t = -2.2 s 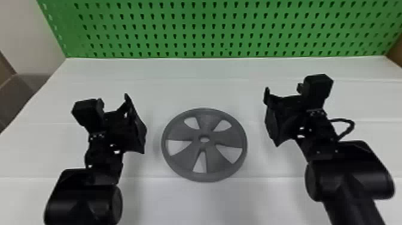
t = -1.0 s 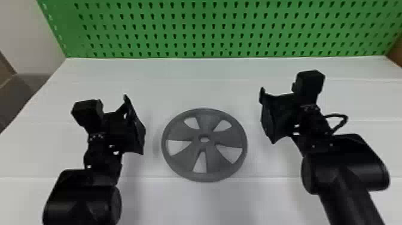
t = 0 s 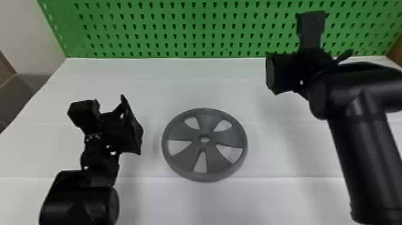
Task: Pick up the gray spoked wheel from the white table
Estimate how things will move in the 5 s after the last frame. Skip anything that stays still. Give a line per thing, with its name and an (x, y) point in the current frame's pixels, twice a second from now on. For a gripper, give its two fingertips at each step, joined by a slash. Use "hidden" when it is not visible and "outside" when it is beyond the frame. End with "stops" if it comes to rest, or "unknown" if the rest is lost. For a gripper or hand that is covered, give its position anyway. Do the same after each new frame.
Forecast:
robot's left gripper: (102, 101)/(125, 97) (102, 100)/(126, 96) (103, 98)/(127, 95) (103, 94)/(127, 92) stops
robot's right gripper: (271, 59)/(302, 56) (271, 57)/(301, 53) (272, 73)/(299, 71) (265, 104)/(291, 102) (263, 119)/(289, 117) (260, 124)/(285, 124) (255, 130)/(281, 131) (242, 136)/(269, 140) (237, 134)/(263, 139) (238, 135)/(266, 141) (238, 133)/(267, 140)

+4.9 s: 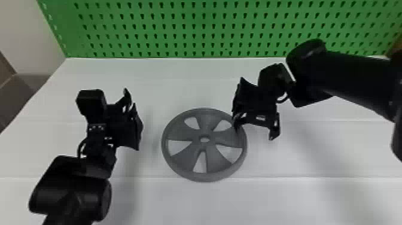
gray spoked wheel: (204, 144) (204, 144) (204, 144) (204, 144) (204, 144) (204, 144) (204, 144) (204, 144) (205, 144) (206, 140) (207, 135)
robot's right gripper: (241, 134)/(270, 140) (236, 133)/(265, 140) (233, 139)/(262, 147) (231, 145)/(259, 153) (231, 146)/(258, 155) (234, 151)/(259, 158) (238, 151)/(256, 157) (241, 152)/(251, 156) (243, 153)/(248, 155) stops

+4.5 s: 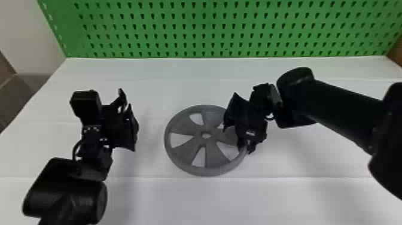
gray spoked wheel: (206, 140) (207, 135) (207, 131) (209, 124) (214, 107) (219, 90) (222, 69) (228, 61) (235, 63) (239, 69) (243, 75)
robot's left gripper: (98, 92)/(123, 92) (98, 92)/(123, 91) (98, 92)/(123, 91) (98, 93)/(123, 92) (98, 93)/(123, 92) (97, 91)/(122, 90) (99, 83)/(124, 82) (96, 82)/(121, 81) (97, 86)/(122, 84) (100, 89)/(124, 87) (105, 92)/(129, 88)
robot's right gripper: (243, 152)/(247, 153) (244, 153)/(248, 154) (247, 145)/(250, 146) (249, 136)/(252, 137) (255, 129)/(258, 130) (265, 96)/(269, 96) (260, 74)/(263, 74) (265, 64)/(268, 64) (275, 65)/(279, 65) (282, 72)/(286, 72) (285, 83)/(288, 84)

